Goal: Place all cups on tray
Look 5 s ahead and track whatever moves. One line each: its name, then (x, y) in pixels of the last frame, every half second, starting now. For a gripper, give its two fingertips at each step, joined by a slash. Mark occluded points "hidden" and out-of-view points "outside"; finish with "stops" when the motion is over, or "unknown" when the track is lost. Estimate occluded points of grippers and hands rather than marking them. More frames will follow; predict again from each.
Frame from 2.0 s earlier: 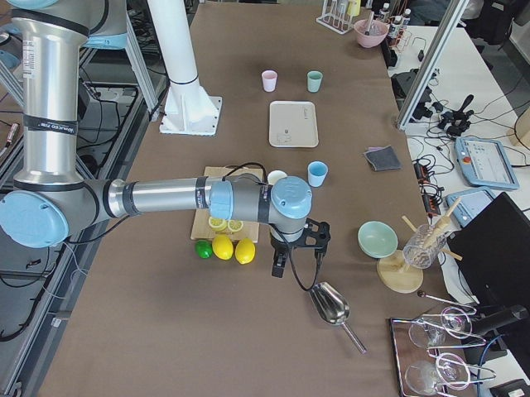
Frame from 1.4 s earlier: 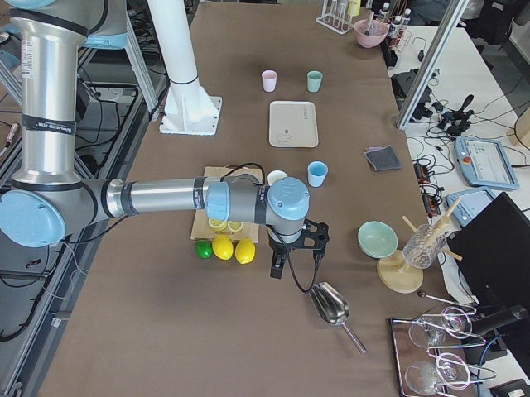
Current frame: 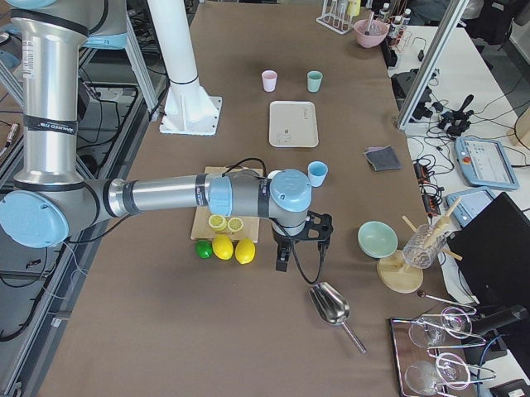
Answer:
white cup: (277, 183) (277, 183) (277, 183) (277, 183) (277, 183) (277, 183) (277, 183) (277, 183) (277, 183) (279, 177) (282, 168)
robot's left gripper: outside outside outside outside outside (308, 4)/(308, 11) (300, 21)/(302, 27) (291, 36)/(294, 42) (290, 41)/(292, 46) (288, 44)/(290, 50) (283, 54)/(285, 60)
robot's right gripper: (288, 236)/(283, 265) (291, 233)/(286, 262) (294, 223)/(290, 251) (299, 194)/(300, 220) (298, 168)/(301, 190) (288, 164)/(289, 183) (282, 170)/(283, 189) (279, 176)/(280, 194) (275, 181)/(276, 198) (276, 183)/(277, 187) (284, 172)/(284, 172)

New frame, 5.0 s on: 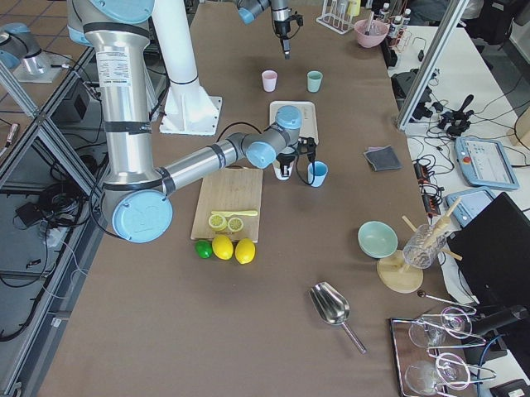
white cup: (282, 168) (290, 151) (292, 137) (293, 126) stops
pink cup: (269, 80) (269, 80) (269, 80) (269, 80) (268, 81) (275, 79) (281, 78) hidden hidden hidden hidden
robot's left gripper: (283, 54)/(285, 60) (276, 64)/(277, 70) (270, 68)/(272, 74) (267, 74)/(267, 78) (267, 77)/(267, 77) (277, 73)/(277, 73) (283, 74)/(283, 74) (284, 77)/(284, 77) (280, 91)/(280, 91) (281, 96)/(281, 97) (282, 97)/(282, 98)
robot's right gripper: (284, 172)/(284, 172) (294, 153)/(294, 153) (299, 136)/(299, 137) (293, 129)/(293, 129) (289, 128)/(289, 129) (287, 129)/(287, 130) (288, 129)/(288, 129) (289, 129)/(289, 131) (299, 118)/(299, 132) (312, 112)/(311, 129) (324, 127)/(324, 144)

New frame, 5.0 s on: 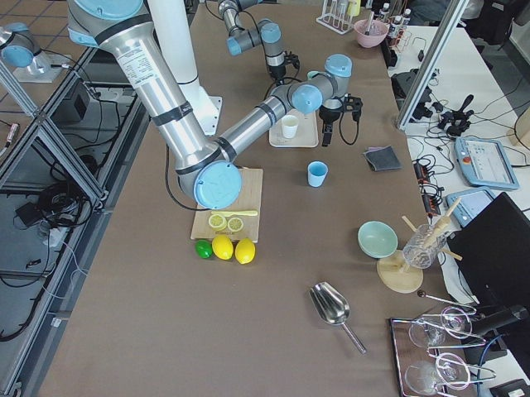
blue cup: (317, 174) (317, 174) (317, 173) (317, 172) (317, 171) (319, 158) (320, 140) (322, 129) (318, 126) (314, 124) (310, 122)
robot's left gripper: (282, 97)/(282, 98) (280, 90)/(283, 97) (282, 85)/(285, 94) (285, 82)/(289, 90) (288, 73)/(293, 80) (301, 58)/(304, 66) (313, 56)/(313, 66) (317, 64)/(317, 73) (314, 71)/(314, 77) (313, 75)/(313, 75) (319, 69)/(319, 69)
robot's right gripper: (324, 127)/(324, 144) (321, 150)/(322, 167) (315, 166)/(317, 182) (316, 173)/(318, 187) (317, 177)/(318, 179) (319, 166)/(319, 167) (322, 146)/(322, 146) (322, 133)/(322, 134) (316, 130)/(316, 131) (313, 129)/(313, 130) (309, 128)/(310, 129)

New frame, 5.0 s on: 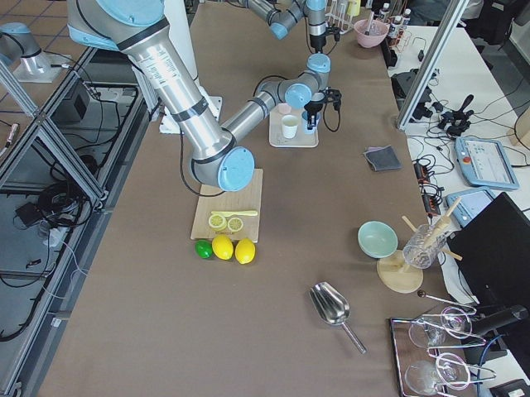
robot's left gripper: (319, 69)/(319, 69) (318, 70)/(318, 70) (311, 81)/(311, 81) (307, 92)/(307, 92) (307, 98)/(307, 99) (308, 89)/(310, 96) (318, 53)/(320, 61) (326, 25)/(329, 33) (319, 11)/(322, 20) outside outside
robot's right gripper: (309, 128)/(310, 129) (309, 133)/(309, 133) (309, 128)/(310, 134) (323, 115)/(323, 132) (338, 122)/(339, 140) (349, 135)/(351, 155) (350, 166)/(355, 189) (349, 203)/(354, 227) (338, 222)/(340, 247) (332, 218)/(331, 245) (316, 220)/(313, 246)

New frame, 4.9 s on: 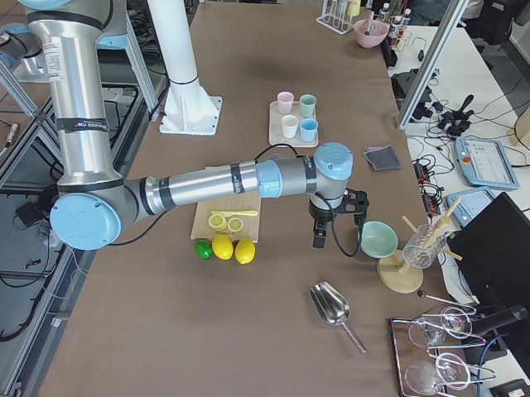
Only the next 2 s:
robot's right gripper: (319, 218)/(316, 245) (314, 220)/(311, 246) (309, 225)/(305, 251) stops

